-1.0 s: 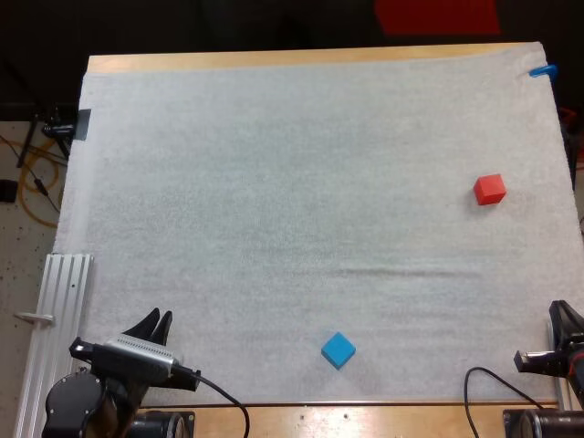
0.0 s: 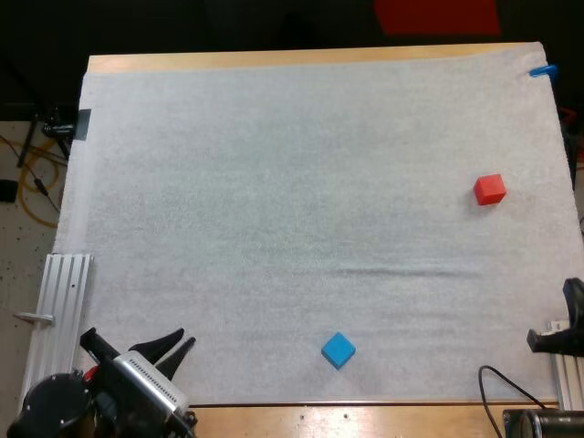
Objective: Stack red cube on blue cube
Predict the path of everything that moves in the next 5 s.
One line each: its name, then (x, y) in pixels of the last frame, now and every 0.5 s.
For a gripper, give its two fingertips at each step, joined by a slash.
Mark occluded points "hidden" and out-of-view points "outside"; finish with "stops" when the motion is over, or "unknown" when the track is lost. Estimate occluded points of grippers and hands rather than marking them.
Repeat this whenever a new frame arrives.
red cube: (490, 190) (490, 190) (490, 190) (490, 190) (490, 190) (490, 190) (492, 187) (490, 184) (439, 234) (388, 283) (355, 318)
robot's left gripper: (180, 339)/(187, 344) (210, 353)/(215, 361) (211, 350)/(216, 358) (211, 350)/(216, 358) (211, 350)/(216, 358) (211, 350)/(216, 358) (211, 350)/(216, 358) (210, 353)/(215, 360) (203, 368)/(207, 376) stops
robot's right gripper: (571, 284)/(571, 284) (549, 258)/(549, 258) (527, 221)/(556, 207) (492, 185)/(530, 167) (491, 188)/(525, 173) (482, 194)/(514, 180) (487, 188)/(509, 179) (497, 183)/(521, 169) (440, 235)/(462, 216) (376, 302)/(393, 277) (344, 324)/(358, 299)

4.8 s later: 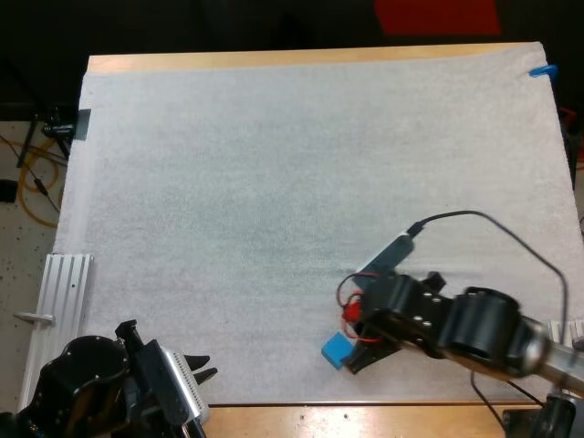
red cube: (358, 313) (350, 325) (345, 336) (346, 343) (343, 345) stops
robot's left gripper: (204, 364)/(210, 372) (204, 364)/(210, 372) (204, 364)/(210, 372) (204, 364)/(210, 372) (204, 364)/(210, 372) (204, 364)/(210, 372) (204, 364)/(210, 372) (208, 352)/(214, 359) (211, 239)/(218, 244) (141, 188)/(150, 190) (127, 251)/(137, 254)
robot's right gripper: (355, 323)/(370, 297) (341, 328)/(356, 303) (340, 343)/(354, 320) (341, 349)/(354, 326) (337, 353)/(349, 330) (336, 354)/(349, 329) (326, 354)/(344, 320) (324, 317)/(345, 281) (418, 195)/(453, 172) (542, 178)/outside (565, 234)/outside

